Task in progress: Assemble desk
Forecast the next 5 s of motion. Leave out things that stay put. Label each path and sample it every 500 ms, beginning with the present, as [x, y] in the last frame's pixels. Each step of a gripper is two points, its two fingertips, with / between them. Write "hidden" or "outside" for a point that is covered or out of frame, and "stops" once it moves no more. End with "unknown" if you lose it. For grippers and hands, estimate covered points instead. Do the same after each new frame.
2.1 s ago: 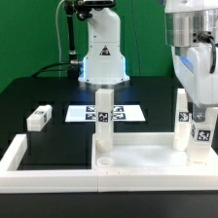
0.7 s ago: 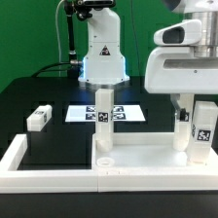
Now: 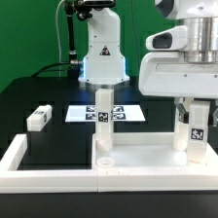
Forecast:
white desk leg: [198, 132] [197, 133] [196, 133] [196, 133] [196, 133] [197, 133] [198, 133] [193, 134] [190, 134] [193, 134] [199, 134]
gripper: [191, 123]/[209, 124] [191, 122]/[204, 127] [192, 121]/[196, 126] [190, 115]/[209, 121] [185, 114]/outside [182, 122]/outside [191, 122]/[209, 123] [185, 124]/[199, 127] [185, 124]/[199, 127] [184, 123]/[198, 127] [197, 122]/[200, 127]

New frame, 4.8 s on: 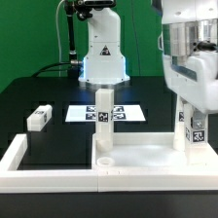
white desk leg: [196, 134] [202, 134] [200, 134] [200, 134] [200, 134] [198, 135] [193, 134] [193, 134] [196, 135] stops
gripper: [189, 122]/[197, 127] [204, 123]/[203, 127] [200, 120]/outside [194, 120]/outside [184, 119]/outside [191, 120]/[208, 122] [187, 123]/[199, 127] [187, 123]/[199, 127] [183, 119]/[212, 124] [180, 114]/outside [184, 115]/outside

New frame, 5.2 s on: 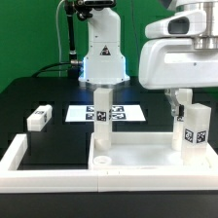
white desk leg: [196, 135] [196, 135] [196, 135] [195, 135] [196, 135] [197, 135] [193, 135] [186, 134] [184, 134] stops
white desk top with attached legs: [146, 156] [146, 156] [146, 156] [146, 156] [147, 156] [148, 155] [144, 151] [140, 151] [139, 153] stops
gripper: [183, 115]/outside [182, 119]/[215, 116] [190, 118]/[207, 117] [189, 117]/[207, 119] [193, 116]/[205, 120] [195, 115]/[202, 121] [199, 116]/[200, 122] [199, 116]/[197, 121] [199, 108]/[198, 118] [180, 82]/[180, 89] [180, 83]/[180, 90]

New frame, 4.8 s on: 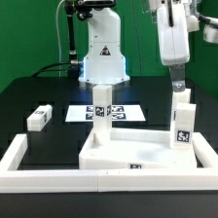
gripper: [180, 83]/[180, 90] [163, 81]/[166, 86] [132, 74]/[148, 75] [105, 80]/[131, 80] [59, 88]/[90, 86] [45, 96]/[76, 94] [32, 99]/[62, 97] [29, 109]/[57, 106] [26, 111]/[54, 109] [18, 116]/[44, 115] [19, 118]/[45, 117]

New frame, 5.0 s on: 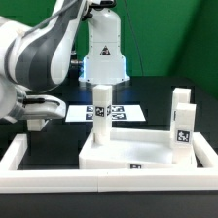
white desk leg: [40, 118] [38, 118] [37, 118] [40, 108] [44, 103] [47, 101] [49, 98] [50, 95] [51, 91] [49, 89] [47, 87]
gripper: [19, 118]/[45, 117] [22, 119]/[44, 118] [27, 119]/[38, 119] [26, 116]/[37, 116] [32, 100]/[45, 99] [42, 98]/[56, 97] [41, 97]/[55, 96] [44, 89]/[59, 88] [44, 91]/[58, 89] [37, 79]/[53, 77] [38, 82]/[54, 82]

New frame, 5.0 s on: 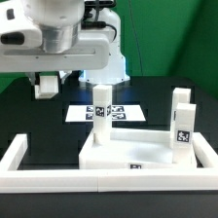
white desk leg: [47, 87] [61, 94] [66, 92] [71, 91] [84, 98] [81, 105] [84, 111] [87, 113] [90, 117] [93, 125] [93, 126]
gripper: [38, 82]/[54, 82] [60, 90]/[76, 90] [60, 79]/[77, 78] [62, 71]/[79, 69] [75, 77]/[92, 77] [76, 82]/[93, 82] [76, 90]/[93, 91] [80, 91]/[97, 92] [83, 97]/[99, 98] [86, 105]/[103, 106] [86, 106]/[102, 107]

